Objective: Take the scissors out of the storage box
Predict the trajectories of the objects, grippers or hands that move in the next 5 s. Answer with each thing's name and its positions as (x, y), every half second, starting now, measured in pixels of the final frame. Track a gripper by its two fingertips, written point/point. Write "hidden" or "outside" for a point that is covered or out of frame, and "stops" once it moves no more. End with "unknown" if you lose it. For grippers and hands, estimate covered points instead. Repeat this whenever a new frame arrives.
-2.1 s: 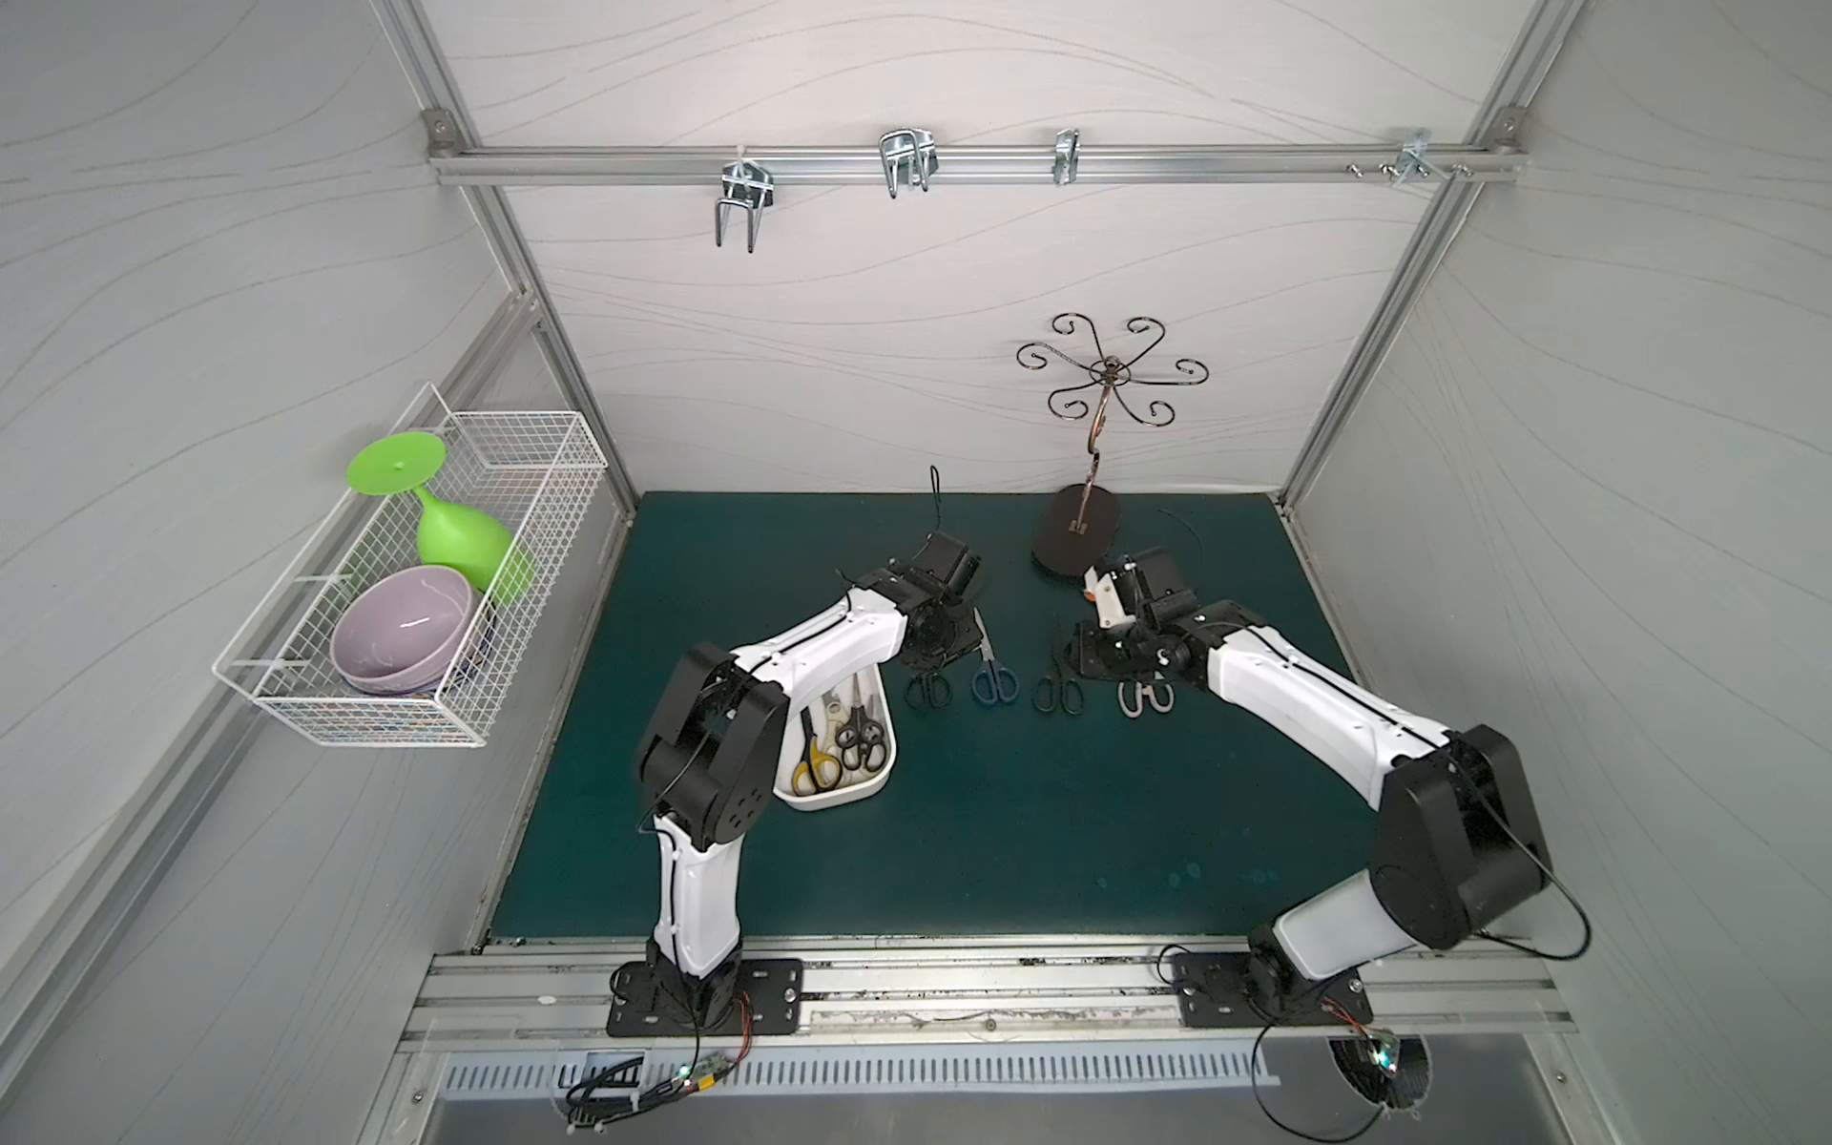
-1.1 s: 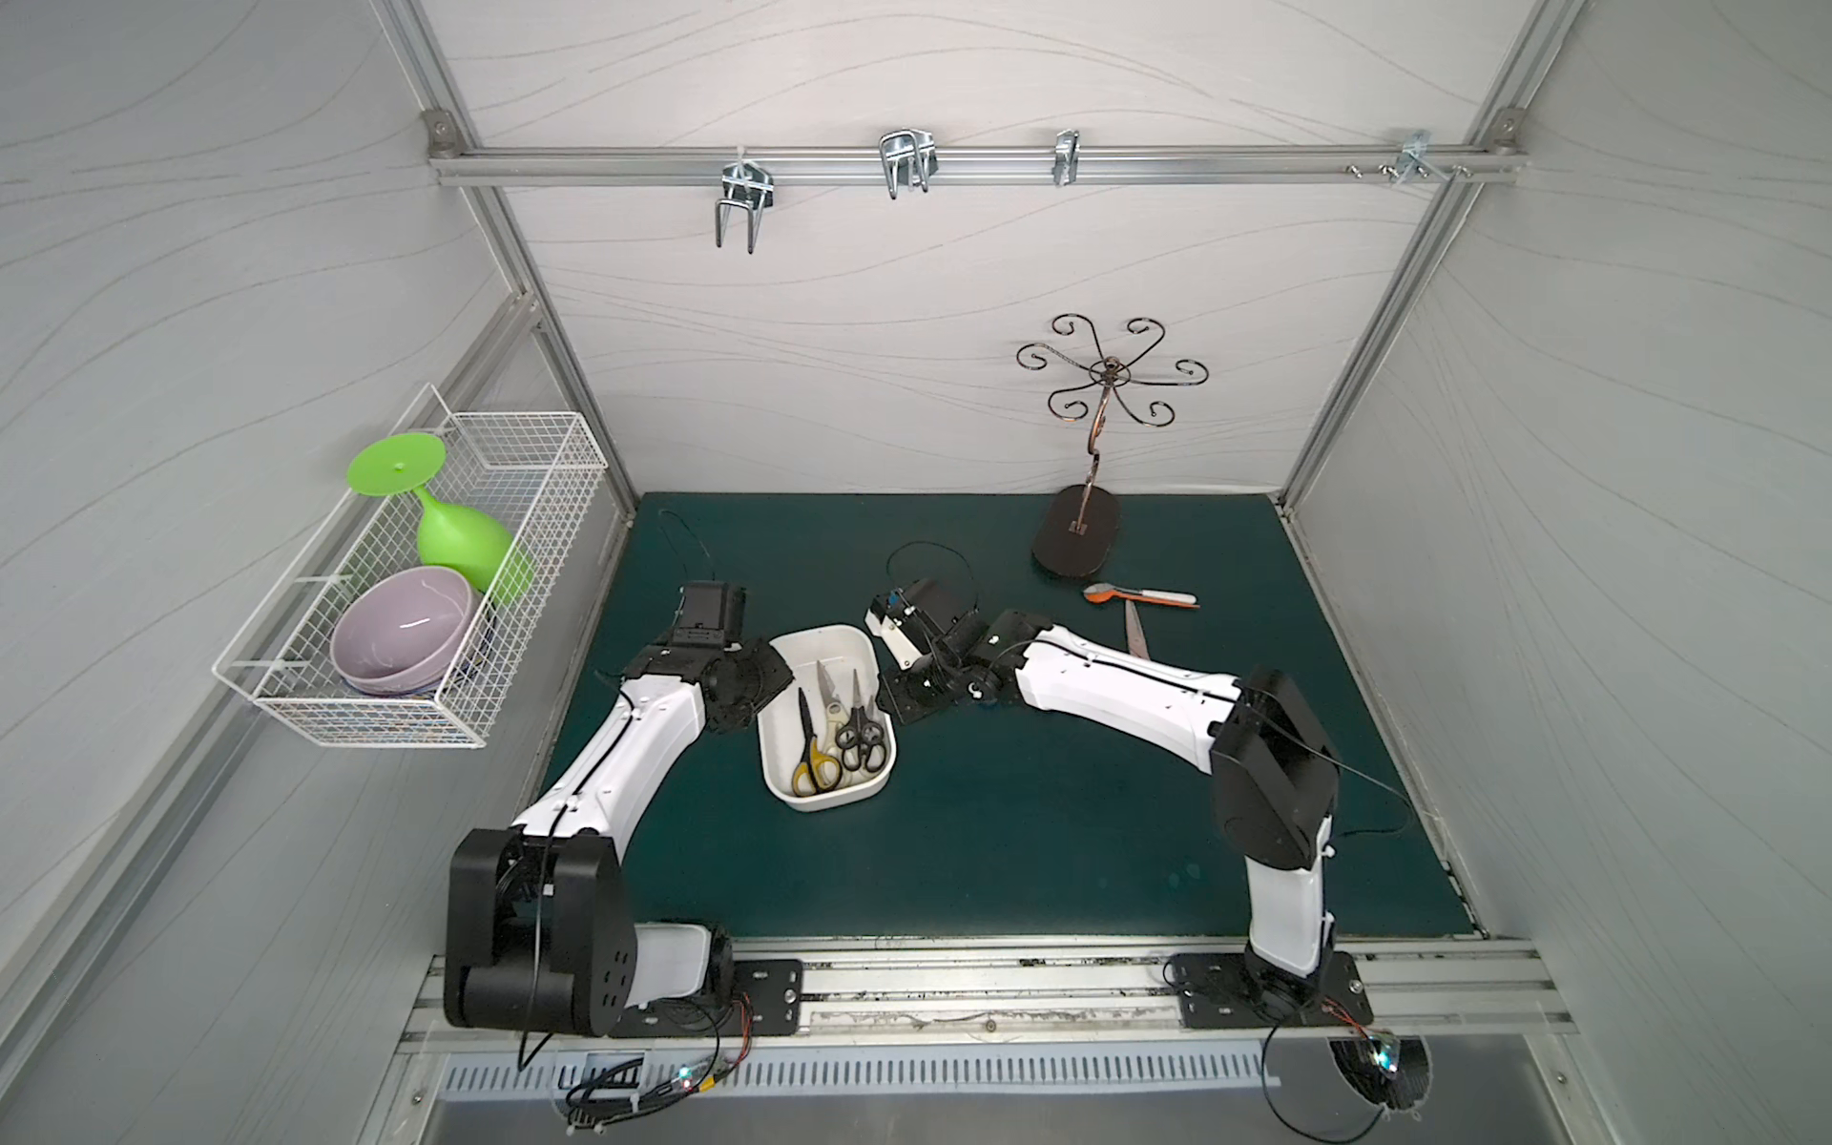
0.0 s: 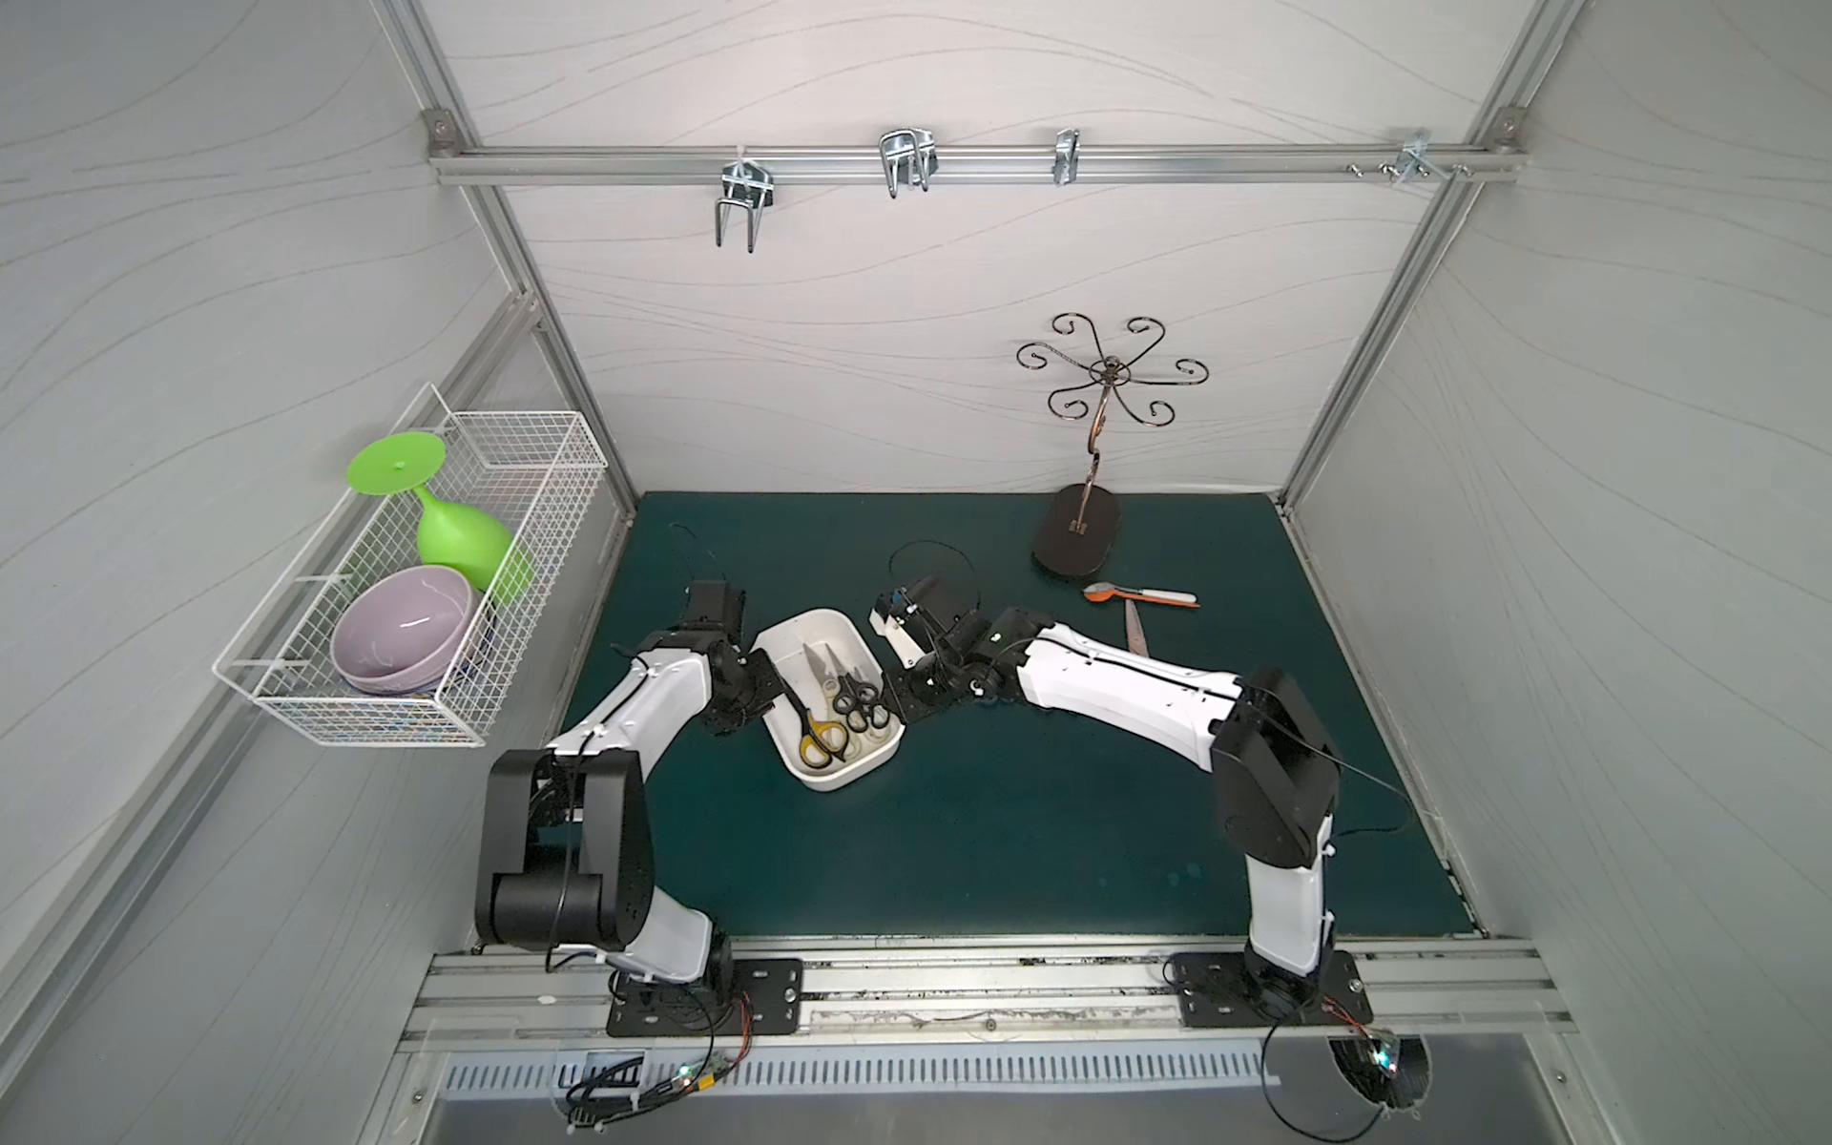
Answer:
black-handled scissors: (853, 693) (873, 718) (864, 723) (862, 724) (861, 725) (859, 727) (859, 722) (859, 713) (949, 692) (1035, 706) (1101, 743)
small black scissors: (862, 704) (876, 733) (869, 747) stops
right gripper: (893, 704)/(910, 716) (882, 710)/(899, 721) (855, 731)/(875, 740) (846, 740)/(866, 747) (846, 744)/(862, 748) (847, 746)/(860, 750) (848, 742)/(860, 745) (850, 733)/(862, 736) (940, 712)/(952, 715) (1027, 726)/(1038, 729) (1093, 763)/(1104, 764)

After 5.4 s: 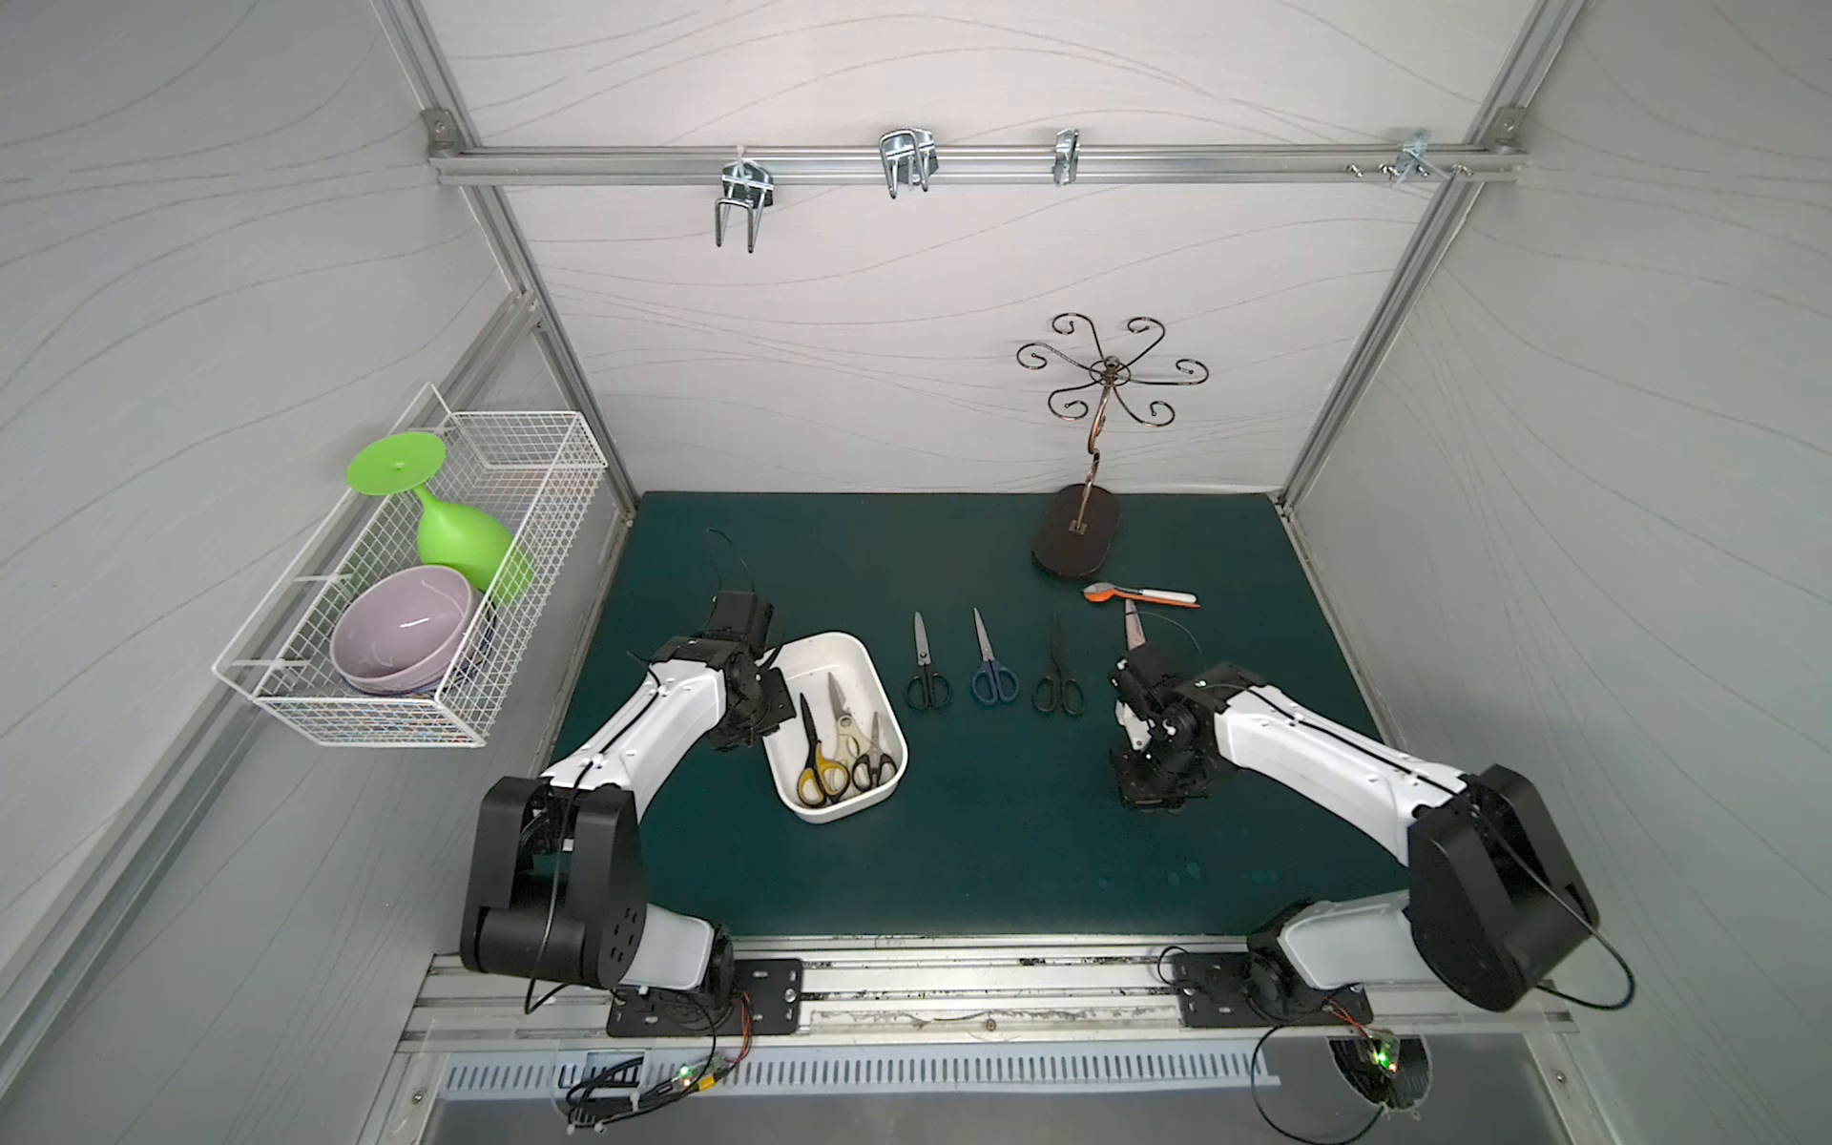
right gripper: (1145, 793)/(1156, 793) (1148, 816)/(1159, 816) (1145, 822)/(1165, 822) (1140, 758)/(1160, 758) (1028, 713)/(1048, 715) (898, 730)/(918, 736) (848, 752)/(869, 761) (837, 763)/(857, 774) (829, 766)/(849, 777) stops

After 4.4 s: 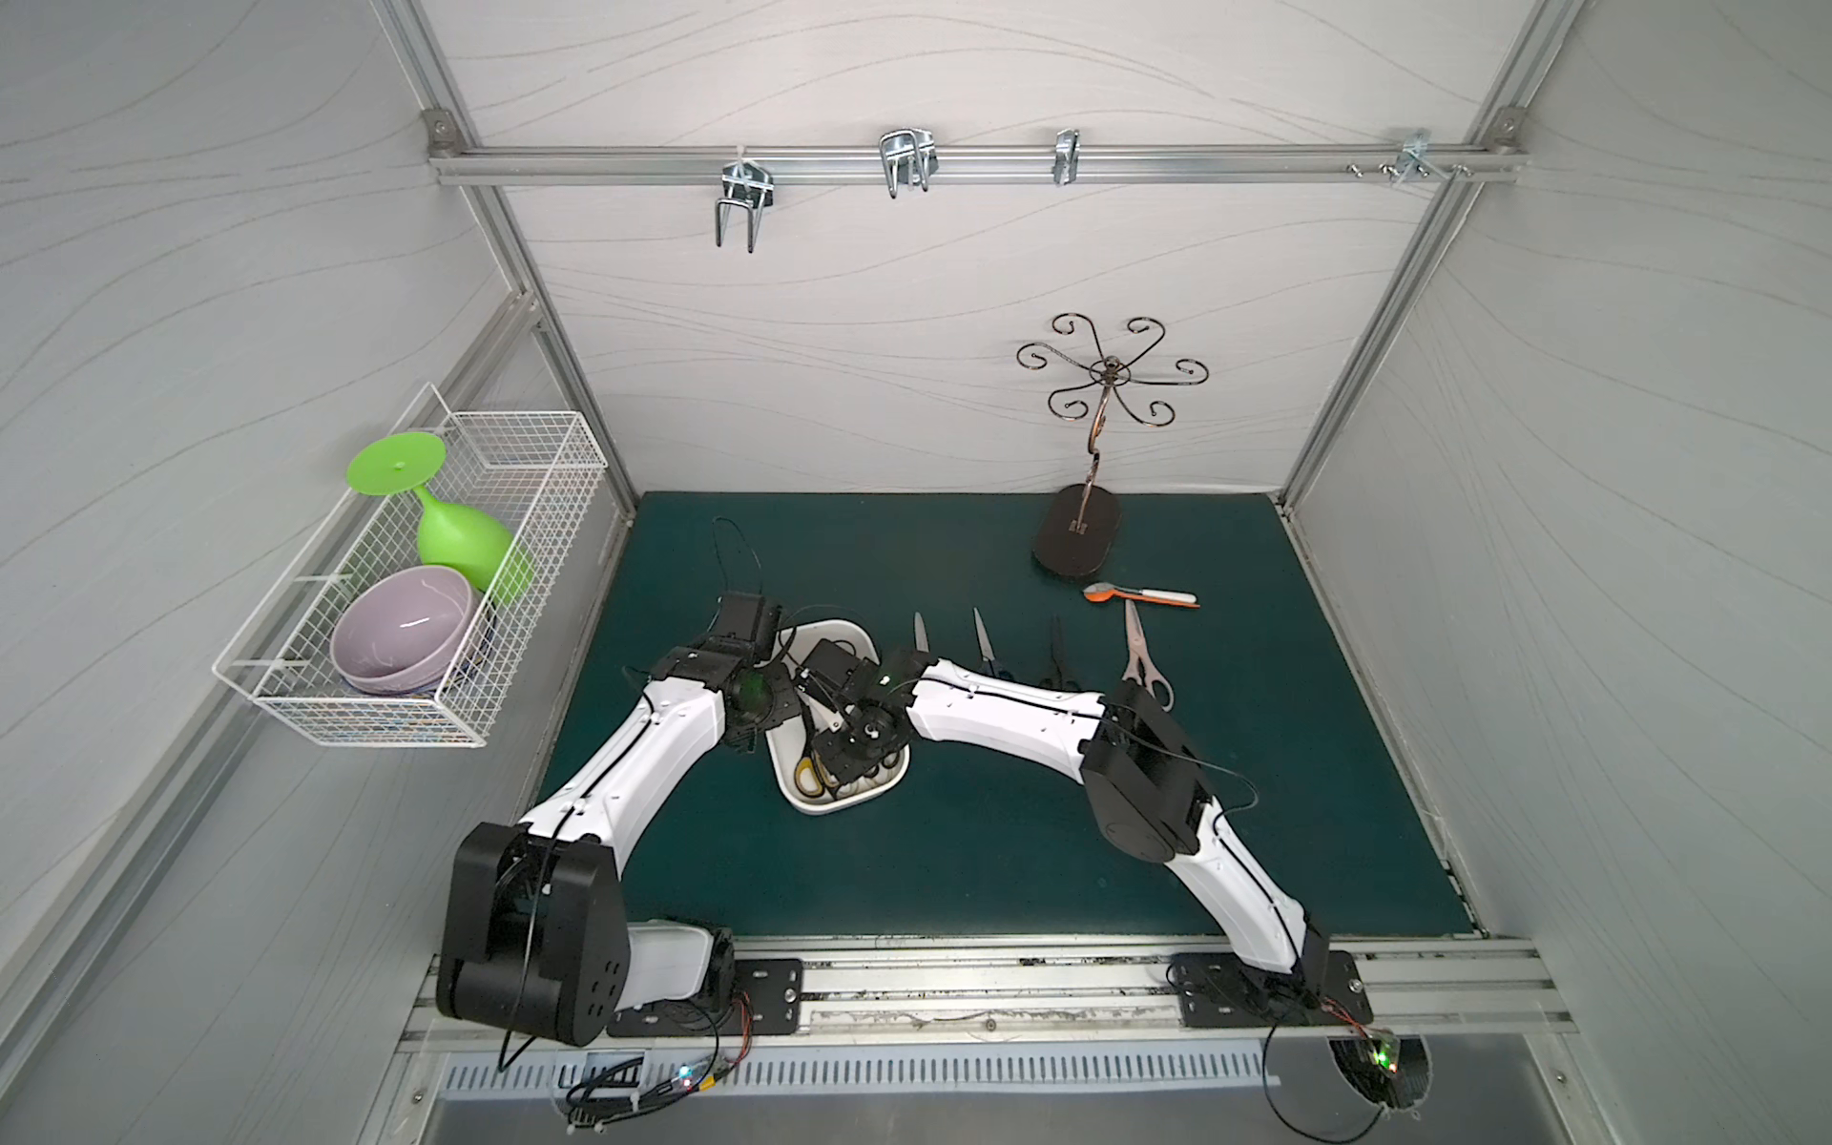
yellow-handled scissors: (816, 756) (818, 756) (822, 748) (826, 738) (834, 729) (852, 718) (894, 716) (988, 733) (1062, 781) (1085, 816) (1076, 816)
right gripper: (821, 770)/(842, 779) (824, 772)/(837, 779) (830, 765)/(842, 771) (837, 755)/(849, 761) (846, 746)/(857, 752) (866, 735)/(877, 741) (907, 733)/(918, 739) (998, 750)/(1009, 756) (1071, 799)/(1082, 804) (1094, 833)/(1105, 839) (1082, 833)/(1094, 839)

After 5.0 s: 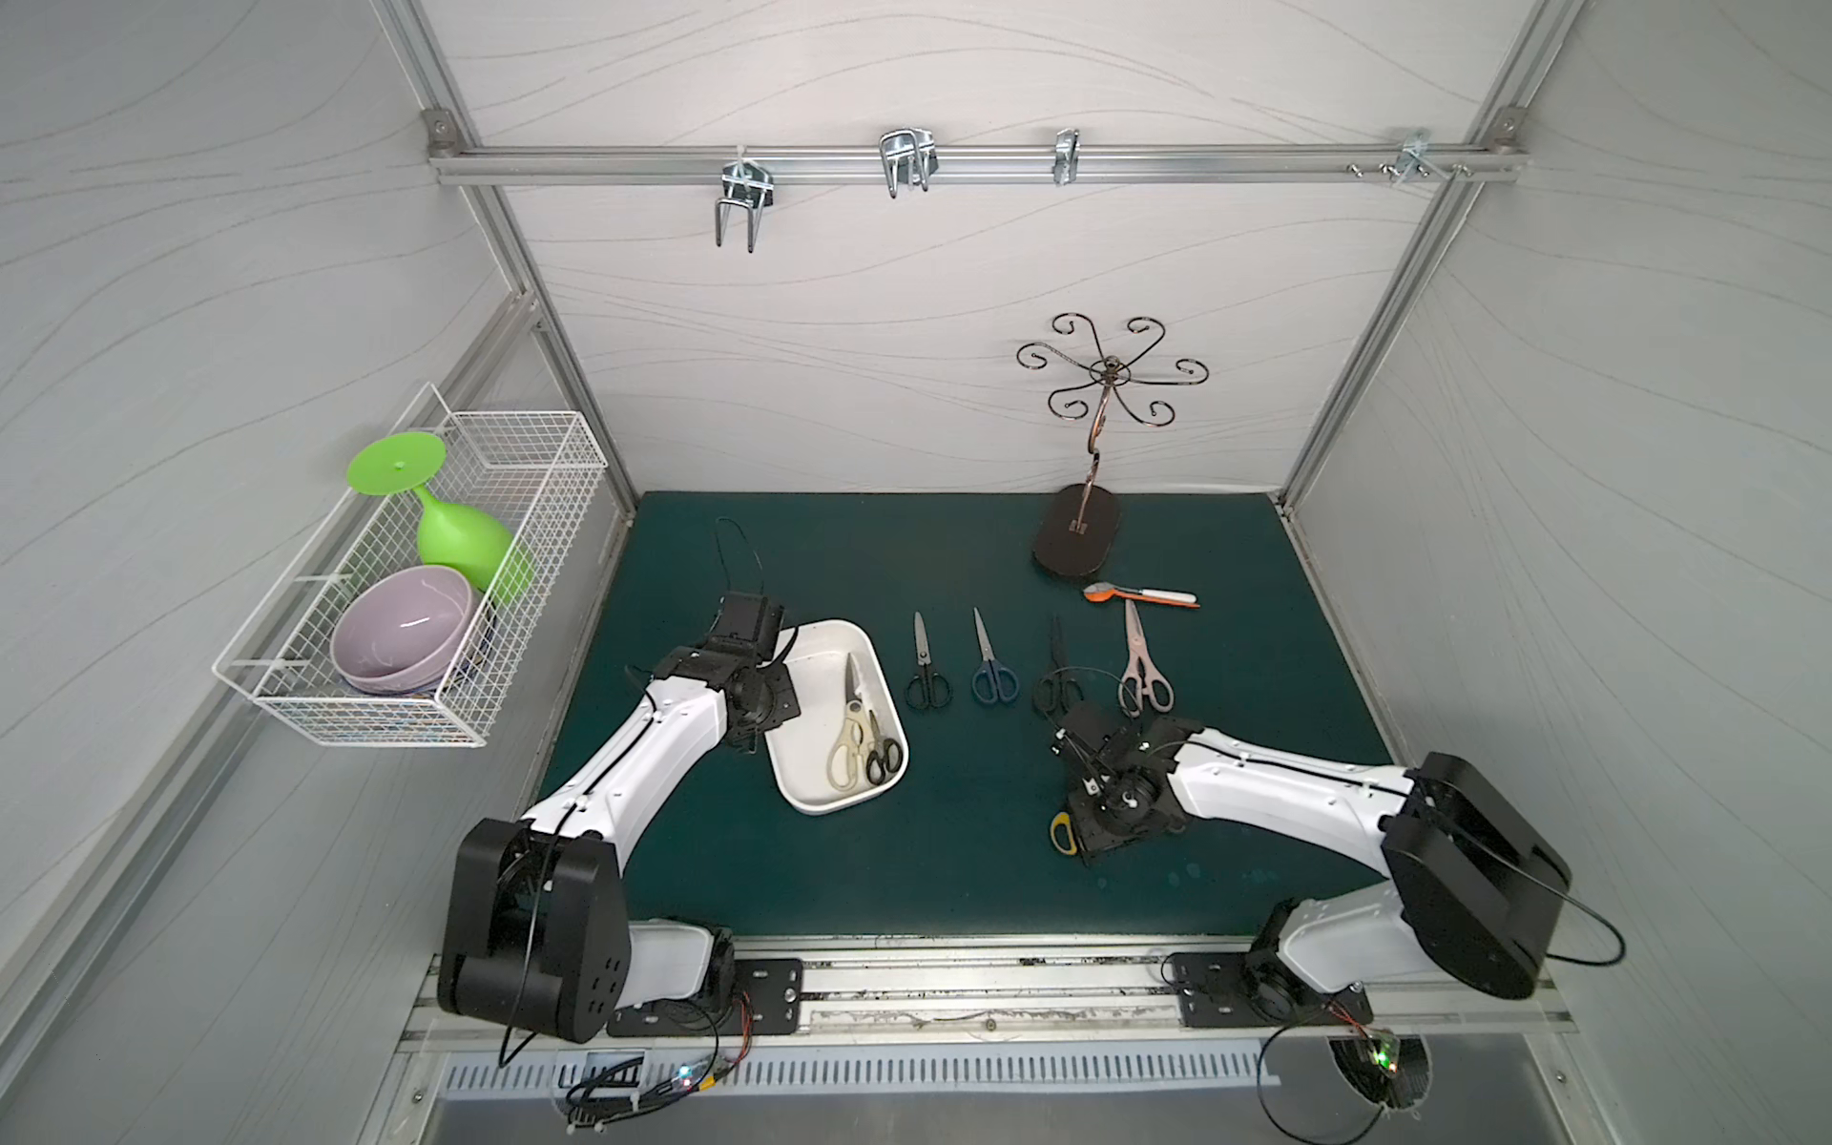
right gripper: (1082, 833)/(1094, 839) (1079, 830)/(1099, 839) (1048, 773)/(1068, 781) (937, 766)/(957, 777) (892, 753)/(910, 765) (880, 758)/(897, 769) (874, 762)/(891, 773) (867, 764)/(884, 775) (867, 764)/(882, 773) (865, 762)/(879, 771) (883, 716)/(899, 727)

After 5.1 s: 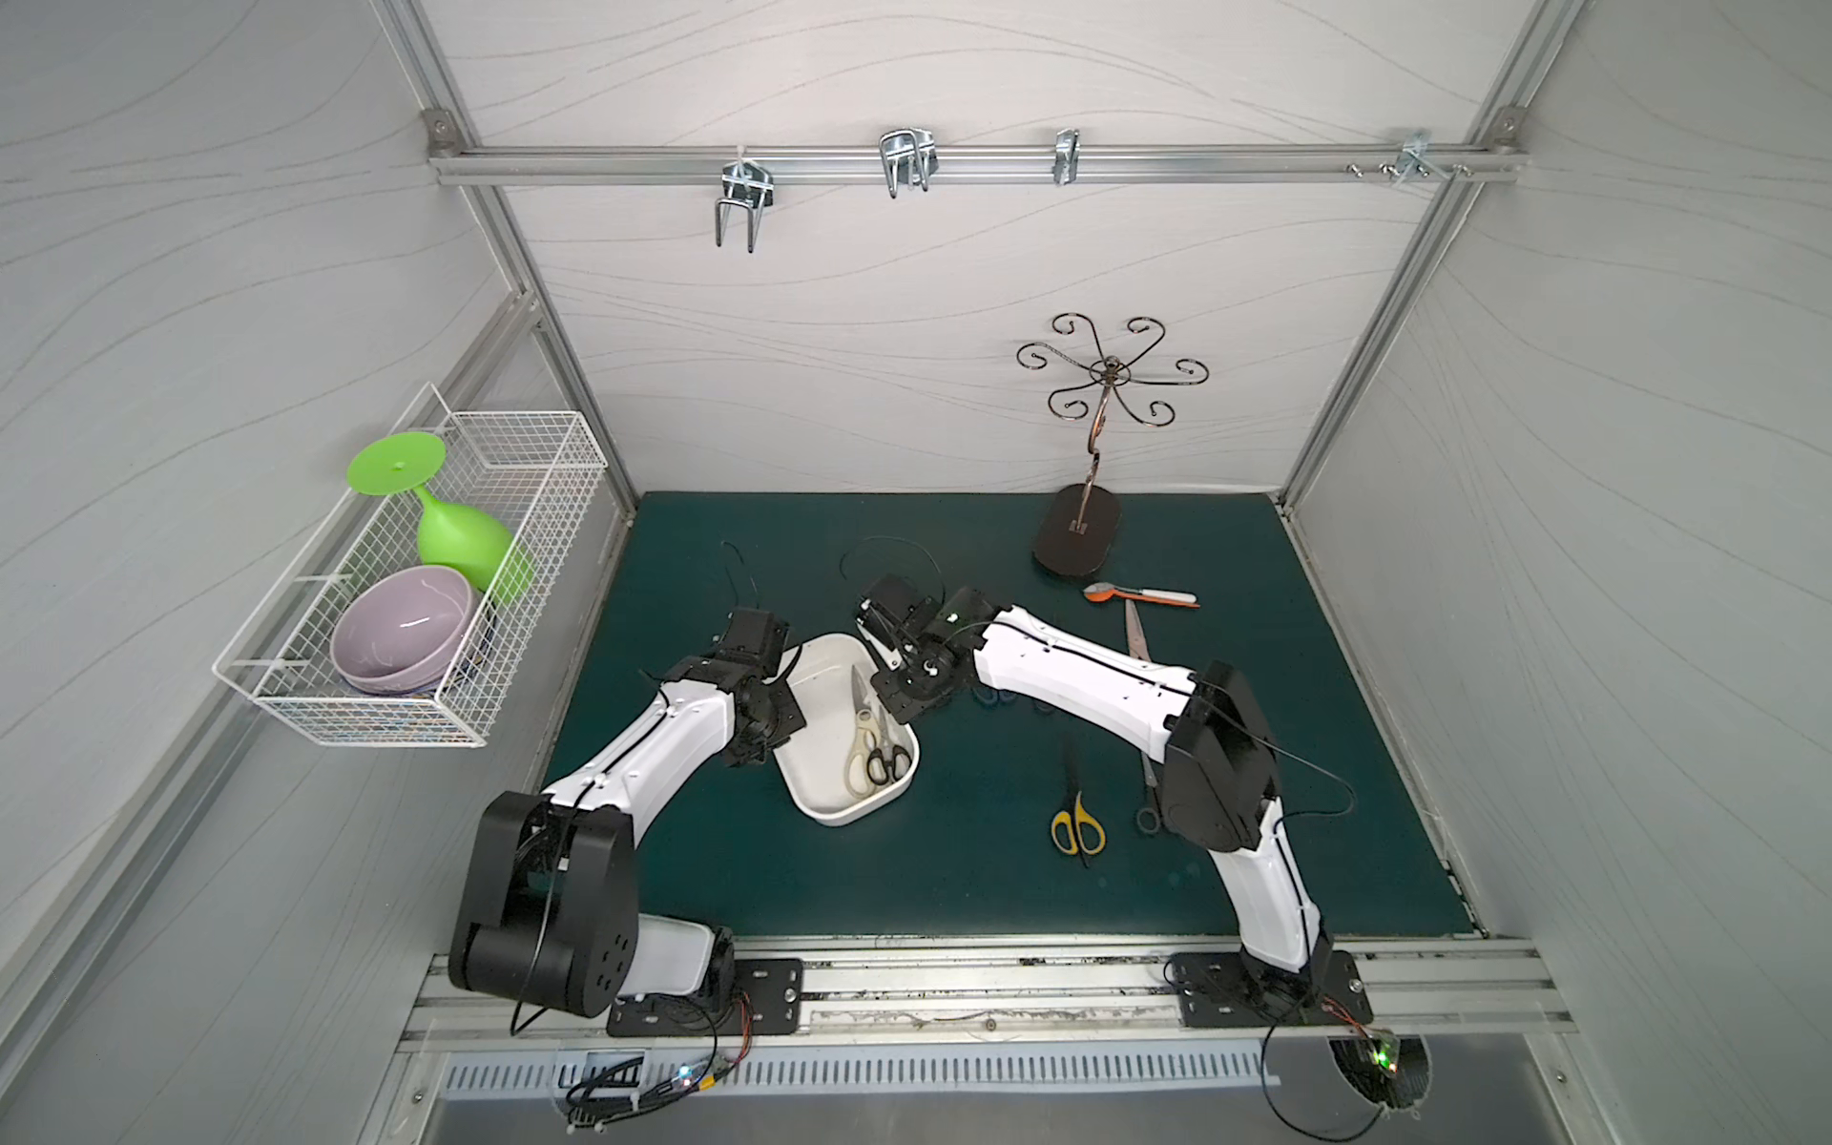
right gripper: (887, 704)/(905, 716) (880, 736)/(898, 744) (860, 757)/(880, 758) (858, 760)/(878, 759) (854, 757)/(874, 755) (850, 747)/(870, 745) (844, 742)/(865, 739) (847, 744)/(865, 739) (856, 744)/(867, 741) (857, 734)/(868, 731) (861, 716)/(872, 713)

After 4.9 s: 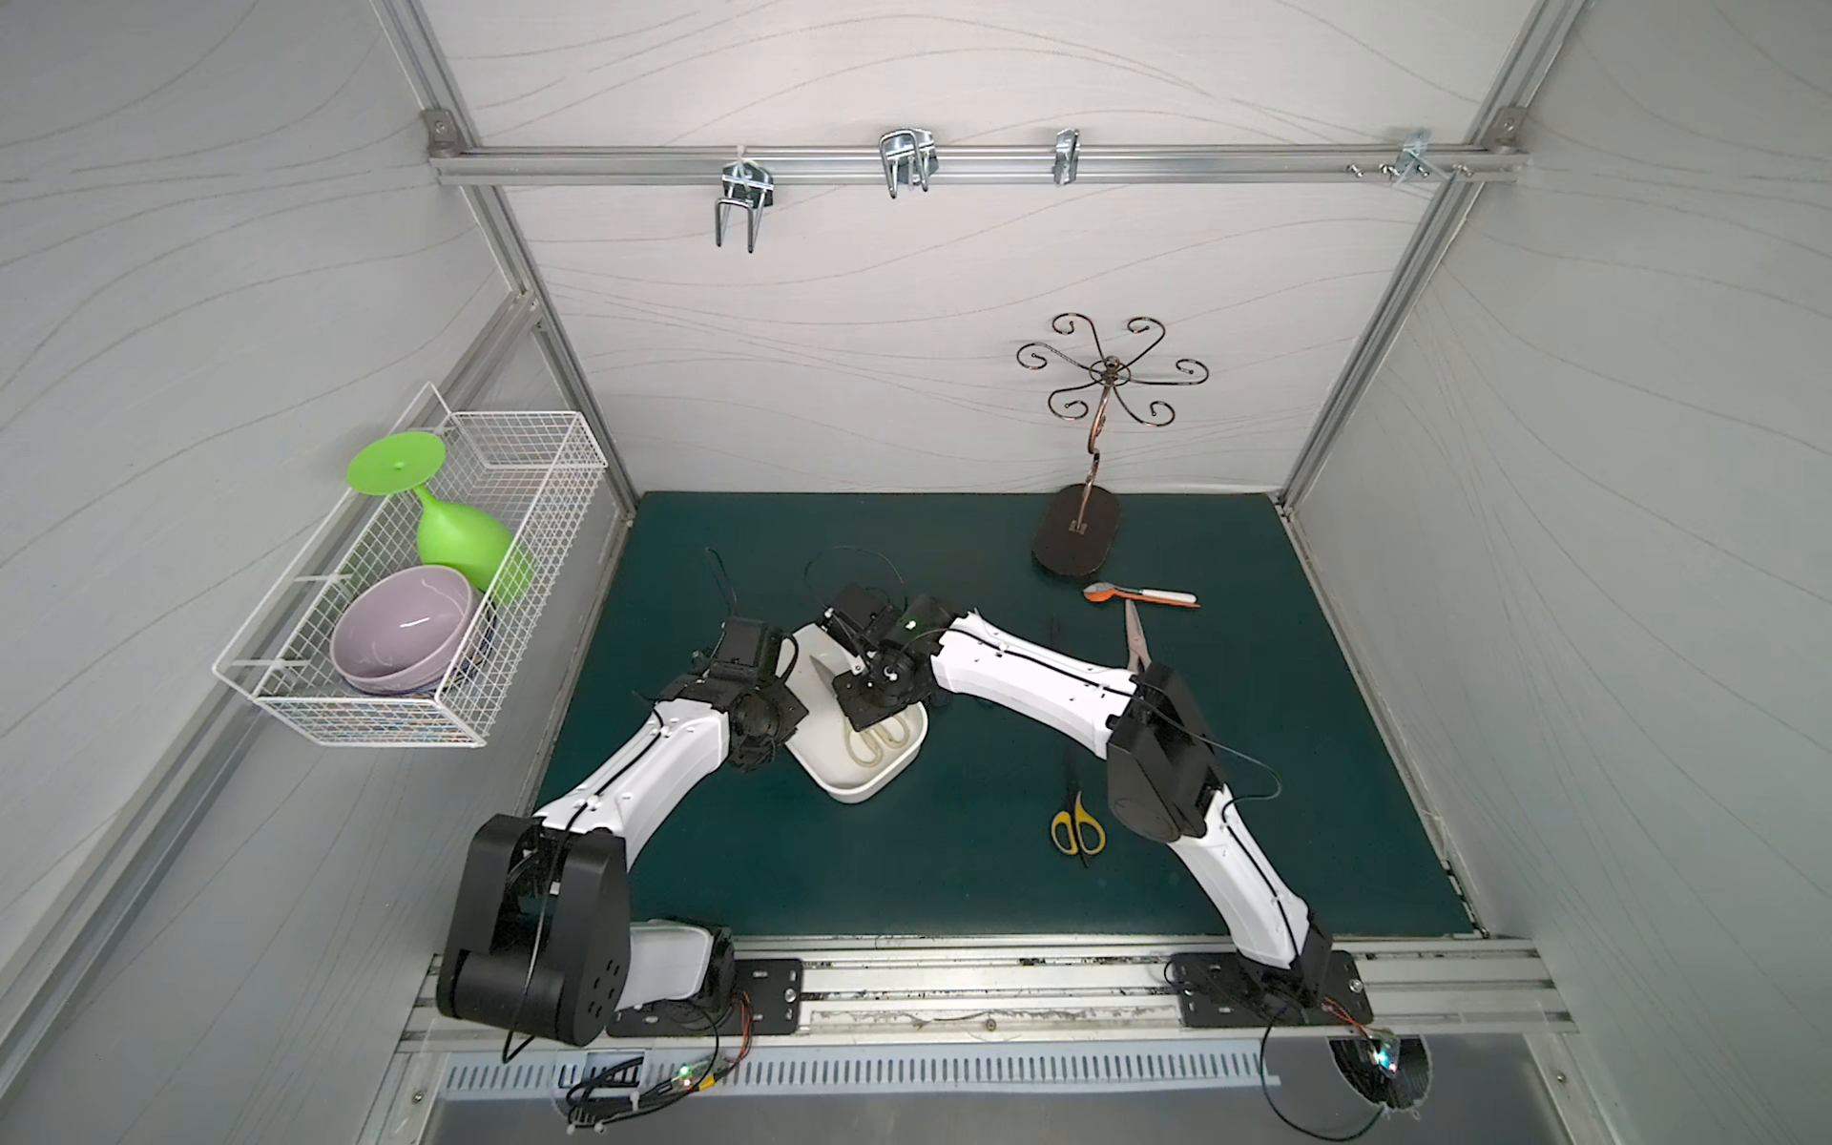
right gripper: (859, 718)/(870, 716) (867, 704)/(879, 701) (930, 730)/(942, 727) (964, 799)/(975, 796) (979, 822)/(990, 819) (976, 824)/(988, 822) (973, 827)/(990, 824) (962, 804)/(982, 801) (912, 771)/(932, 767) (852, 768)/(872, 762) (837, 769)/(858, 764)

